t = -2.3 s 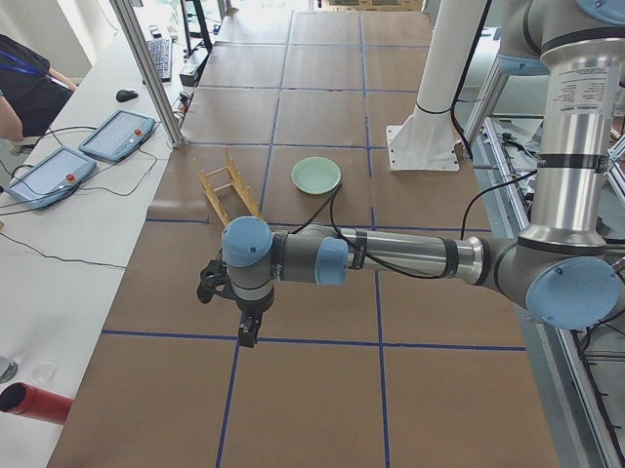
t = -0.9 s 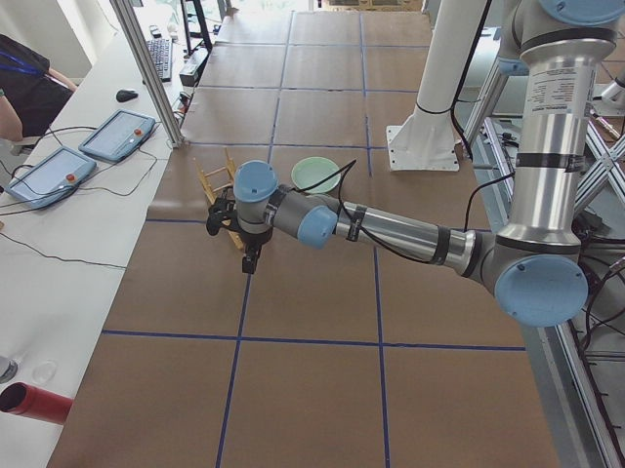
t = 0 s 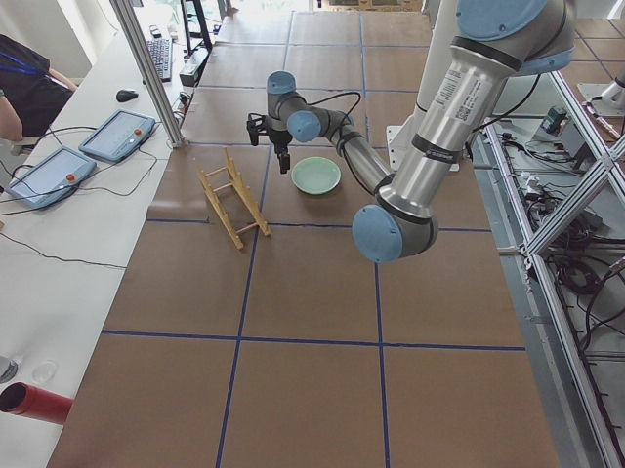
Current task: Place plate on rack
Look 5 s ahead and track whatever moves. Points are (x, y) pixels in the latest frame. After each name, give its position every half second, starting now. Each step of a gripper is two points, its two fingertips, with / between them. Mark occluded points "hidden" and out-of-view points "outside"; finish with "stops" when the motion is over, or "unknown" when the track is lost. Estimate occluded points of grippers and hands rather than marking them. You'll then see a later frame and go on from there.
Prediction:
light green plate: (315, 175) (315, 175) (315, 175) (315, 175) (315, 175) (315, 175) (314, 169) (291, 153) (248, 134) (221, 125) (204, 123)
black robot gripper: (283, 174)/(286, 170) (301, 166)/(304, 162) (306, 164)/(308, 159) (307, 164)/(309, 158) (307, 164)/(309, 159) (306, 164)/(308, 160) (306, 154)/(308, 150) (284, 134)/(285, 131) (242, 112)/(244, 108) (217, 103)/(218, 100) (202, 103)/(202, 99)

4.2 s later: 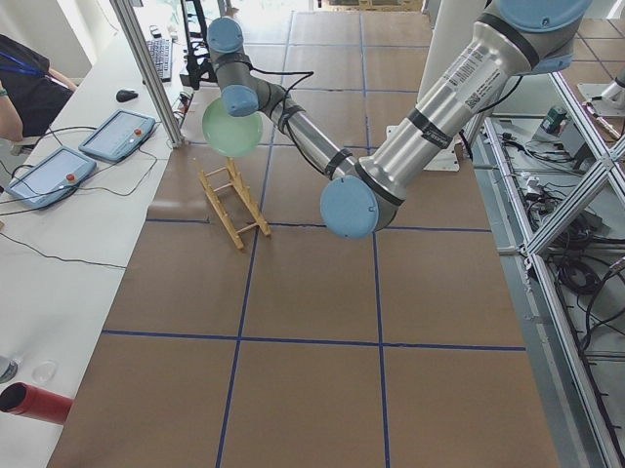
light green plate: (232, 127) (215, 125) (198, 122) (187, 125) (192, 137) (198, 150) (203, 160) (206, 162) stops
black robot gripper: (227, 103)/(228, 100) (211, 103)/(213, 100) (196, 103)/(197, 99) (187, 106)/(187, 103) (192, 120)/(191, 116) (196, 133)/(195, 130) (202, 144)/(200, 141) (206, 148)/(204, 144) (215, 160)/(213, 154) (228, 179)/(229, 174) (233, 224)/(236, 220)

